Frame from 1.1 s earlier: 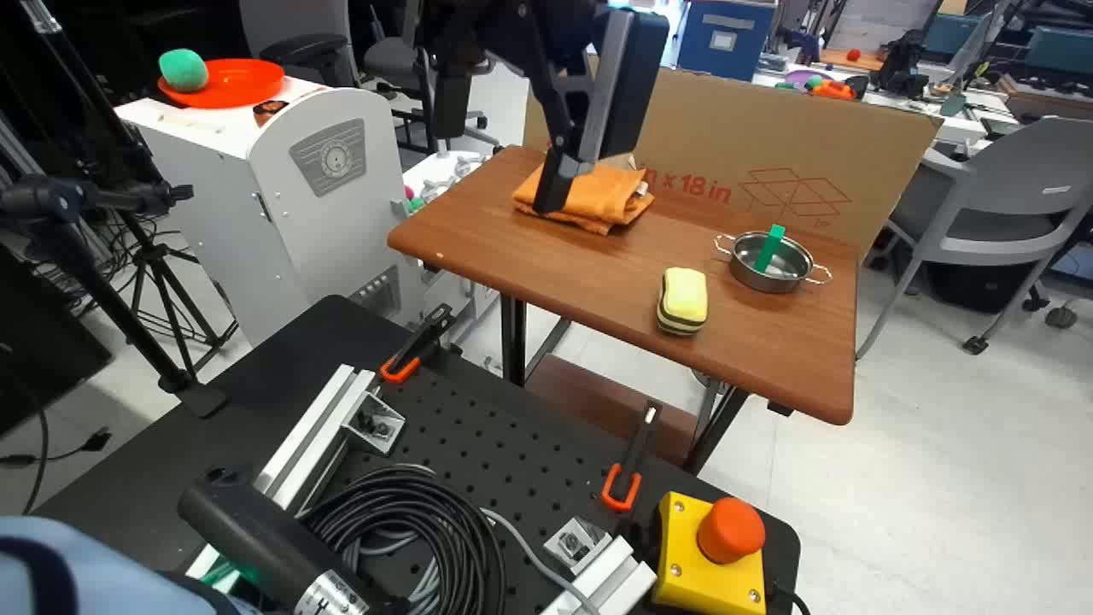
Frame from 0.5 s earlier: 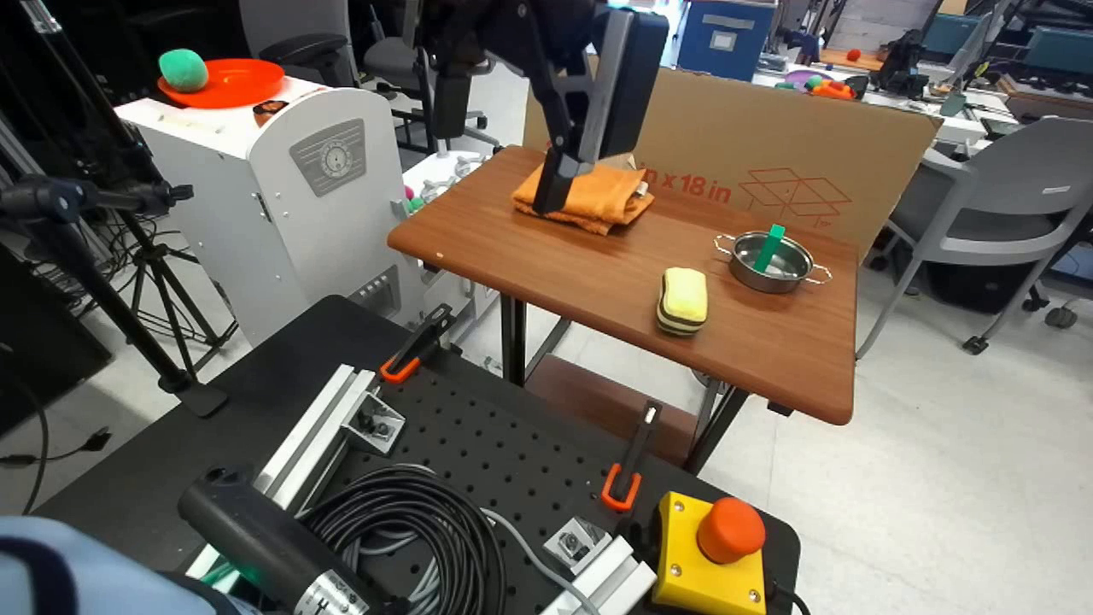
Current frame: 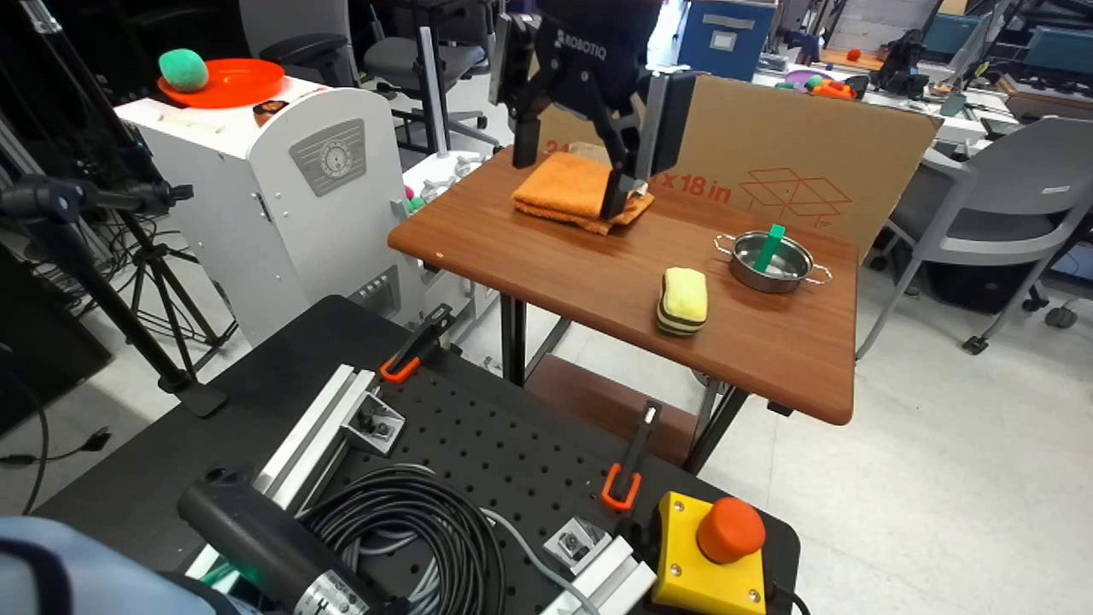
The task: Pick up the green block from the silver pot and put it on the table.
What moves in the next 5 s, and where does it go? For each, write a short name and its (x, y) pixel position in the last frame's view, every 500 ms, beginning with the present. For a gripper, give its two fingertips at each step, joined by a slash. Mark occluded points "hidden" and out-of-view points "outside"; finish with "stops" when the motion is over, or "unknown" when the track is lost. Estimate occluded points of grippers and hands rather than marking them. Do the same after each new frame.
green block: (768, 249) (768, 249) (768, 249) (768, 249) (768, 249) (768, 249) (768, 249) (773, 233) (765, 210) (669, 180) (561, 223)
gripper: (606, 214)/(525, 169) (730, 192)/(648, 172) (832, 201)/(753, 187) (839, 213)/(766, 195) (814, 216)/(742, 198) (801, 247)/(733, 228) (783, 260)/(742, 248) (787, 247)/(773, 244) (785, 214)/(770, 212) (668, 176)/(653, 174) (566, 230)/(552, 228)

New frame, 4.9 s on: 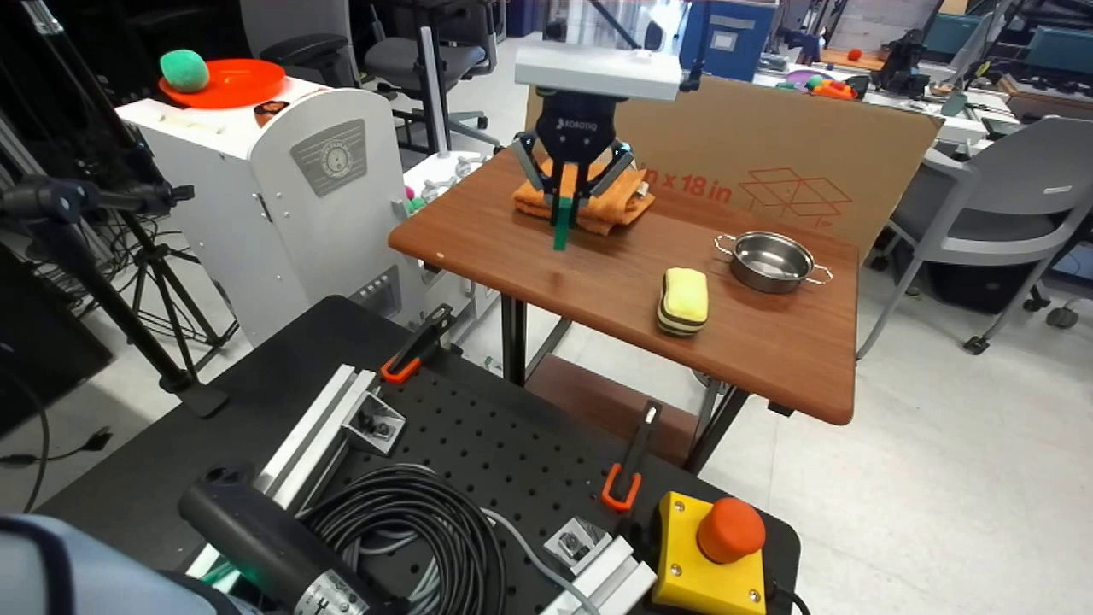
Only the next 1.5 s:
green block: (562, 222) (556, 231) (550, 239) (545, 246)
gripper: (571, 223)/(558, 222) (552, 246)/(538, 245) (576, 221)/(525, 218) (606, 204)/(532, 200)

